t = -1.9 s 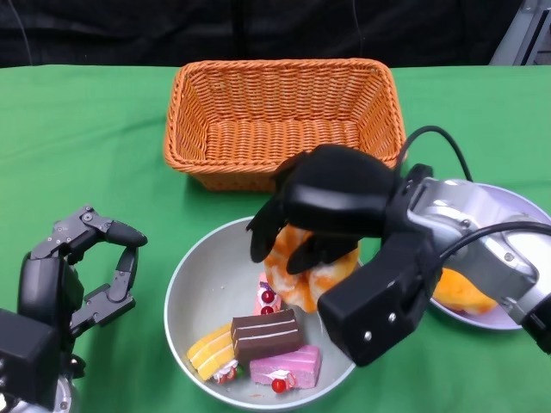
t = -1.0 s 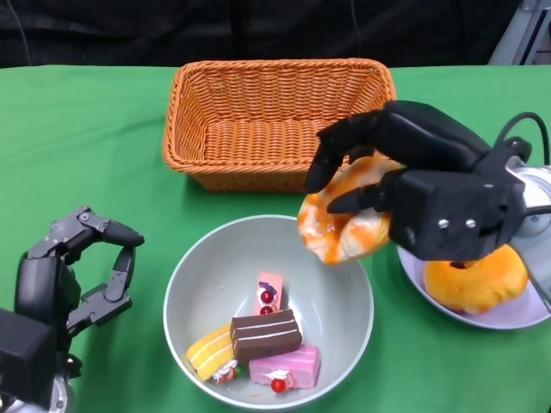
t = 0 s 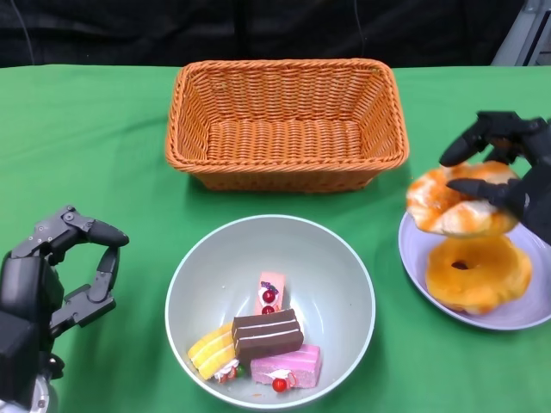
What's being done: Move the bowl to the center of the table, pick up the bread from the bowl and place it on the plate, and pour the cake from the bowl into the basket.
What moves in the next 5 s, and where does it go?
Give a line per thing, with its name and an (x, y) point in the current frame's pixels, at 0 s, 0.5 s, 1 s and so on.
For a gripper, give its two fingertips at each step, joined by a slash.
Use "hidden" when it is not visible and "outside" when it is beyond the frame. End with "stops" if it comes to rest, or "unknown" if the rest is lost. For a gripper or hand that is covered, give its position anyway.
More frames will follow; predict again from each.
orange and white swirled bread: (463, 200) (470, 224) (473, 239) (470, 239) (468, 240) stops
left gripper: (114, 246)/(128, 240) (113, 247)/(127, 241) (111, 246)/(125, 240) (109, 245)/(122, 238) (109, 245)/(122, 239) (109, 247)/(121, 241) (106, 248)/(119, 241) (105, 249)/(117, 242) (108, 248)/(119, 239) (116, 248)/(125, 232) (136, 273)/(150, 220)
right gripper: (447, 184)/(442, 163) (453, 208)/(450, 187) (455, 222)/(454, 201) (451, 220)/(450, 199) (440, 226)/(433, 183) (437, 231)/(429, 178) (426, 231)/(443, 139) (434, 220)/(463, 122) (436, 220)/(458, 142) (447, 245)/(443, 214) (453, 248)/(448, 233)

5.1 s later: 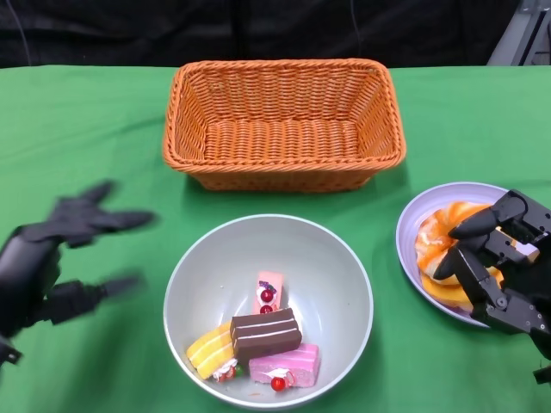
left gripper: (141, 280)/(156, 217) (142, 356)/(215, 256) (147, 351)/(222, 256) (147, 352)/(225, 260) (144, 362)/(224, 280) (140, 378)/(222, 310) (138, 384)/(220, 325) (137, 388)/(215, 338) (139, 393)/(212, 354) (149, 379)/(216, 345) (157, 387)/(222, 355)
right gripper: (454, 248)/(449, 234) (463, 244)/(455, 231) (465, 244)/(455, 233) (464, 244)/(455, 232) (464, 244)/(455, 232) (463, 245)/(453, 233) (462, 245)/(453, 233) (462, 245)/(453, 233) (460, 245)/(450, 233) (455, 246)/(446, 234) (454, 246)/(444, 234)

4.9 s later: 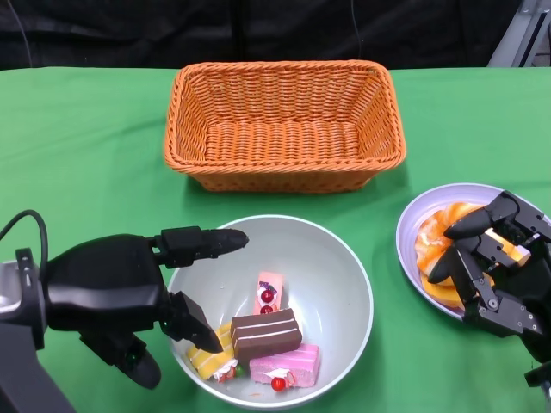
left gripper: (156, 383)/(221, 350) (162, 403)/(223, 376) (163, 408)/(224, 381) (164, 411)/(226, 386) (165, 404)/(225, 380) (169, 395)/(224, 375) (172, 393)/(223, 375) (175, 388)/(212, 377) (179, 379)/(196, 378) stops

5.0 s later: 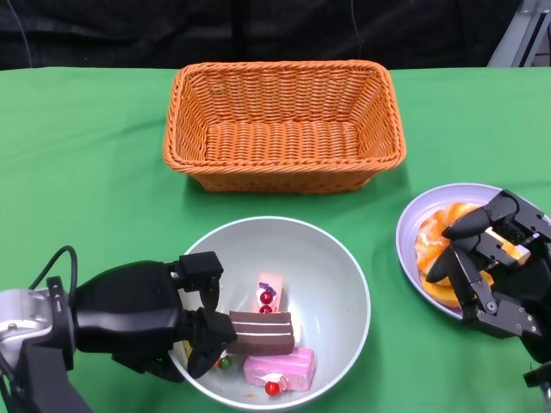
gray bowl: (265, 315) (262, 318) (266, 320) (296, 317) (308, 311) (310, 300) (313, 282) (317, 265) (316, 258) (310, 269) (303, 276)
yellow cake slice: (212, 342) (208, 344) (209, 344) (233, 331) (242, 323) (243, 310) (244, 288) (246, 266) (245, 250) (242, 246) (240, 248)
chocolate cake slice: (260, 333) (257, 336) (259, 337) (284, 332) (292, 327) (292, 316) (293, 298) (295, 280) (292, 273) (285, 281) (279, 288)
magenta cake slice with cherry: (280, 370) (276, 373) (276, 377) (298, 376) (305, 372) (304, 361) (303, 343) (301, 325) (293, 317) (276, 323) (268, 328)
light pink cake slice with berries: (267, 300) (264, 303) (268, 305) (295, 303) (304, 299) (305, 289) (306, 273) (307, 257) (307, 251) (304, 262) (298, 270)
left gripper: (181, 379)/(194, 376) (176, 382)/(188, 380) (177, 378)/(188, 375) (201, 360)/(209, 355) (210, 349)/(217, 344) (211, 333)/(220, 329) (210, 304)/(225, 302) (210, 276)/(231, 274) (208, 250)/(234, 255) (206, 229)/(233, 246) (206, 226)/(233, 247)

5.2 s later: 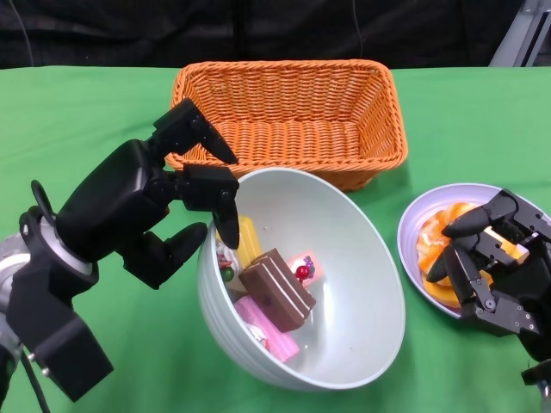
gray bowl: (301, 279) (274, 291) (209, 313) (217, 316) stops
yellow cake slice: (239, 250) (225, 261) (192, 293) (205, 299) stops
chocolate cake slice: (277, 290) (260, 302) (234, 331) (251, 347) stops
magenta cake slice with cherry: (266, 330) (246, 337) (205, 351) stops
light pink cake slice with berries: (295, 273) (276, 284) (245, 302) (251, 312) stops
left gripper: (206, 227)/(233, 248) (200, 233)/(225, 256) (190, 253)/(198, 277) (183, 267)/(188, 289) (181, 265)/(185, 287) (188, 253)/(197, 276) (201, 261)/(210, 276) (209, 270)/(216, 278) (176, 296)/(210, 268) (122, 347)/(210, 255) (90, 389)/(178, 320)
right gripper: (451, 245)/(443, 232) (451, 245)/(442, 232) (453, 245)/(444, 233) (454, 246)/(445, 233) (454, 246)/(444, 234) (452, 249)/(443, 237) (453, 254)/(443, 241) (453, 259)/(444, 246) (455, 259)/(447, 246) (458, 258)/(450, 245) (463, 256)/(455, 244)

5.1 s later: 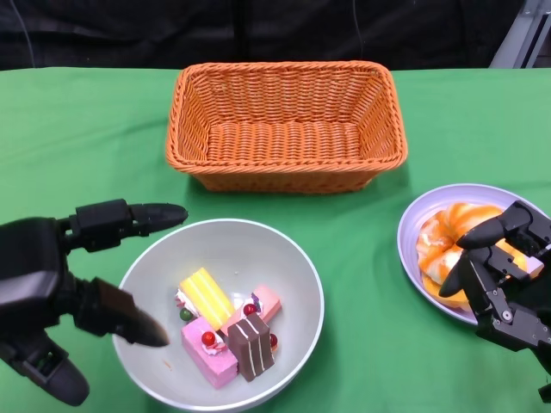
gray bowl: (217, 316) (217, 316) (218, 316) (219, 316) (220, 314) (221, 314) (223, 314) (226, 314) (234, 310) (248, 303) (254, 298)
yellow cake slice: (205, 299) (205, 299) (205, 298) (206, 298) (208, 297) (208, 296) (209, 296) (210, 297) (214, 295) (220, 291) (220, 288)
chocolate cake slice: (251, 347) (251, 347) (251, 346) (251, 346) (252, 345) (253, 344) (254, 344) (256, 344) (264, 341) (276, 332) (280, 325)
magenta cake slice with cherry: (209, 352) (209, 352) (210, 352) (210, 352) (211, 350) (212, 350) (213, 350) (215, 350) (220, 347) (228, 339) (231, 333)
light pink cake slice with berries: (251, 312) (251, 312) (252, 312) (252, 311) (253, 311) (254, 310) (255, 310) (256, 309) (260, 308) (267, 304) (269, 300)
left gripper: (84, 399)/(168, 342) (92, 400)/(152, 370) (109, 390)/(166, 358) (126, 379)/(180, 347) (130, 380)/(182, 349) (131, 366)/(169, 359) (137, 369)/(152, 369) (142, 369)/(155, 369) (152, 364)/(163, 361) (168, 353)/(179, 341) (172, 348)/(189, 332)
right gripper: (465, 256)/(457, 244) (466, 256)/(457, 244) (467, 259)/(458, 247) (468, 262)/(460, 250) (472, 263)/(464, 251) stops

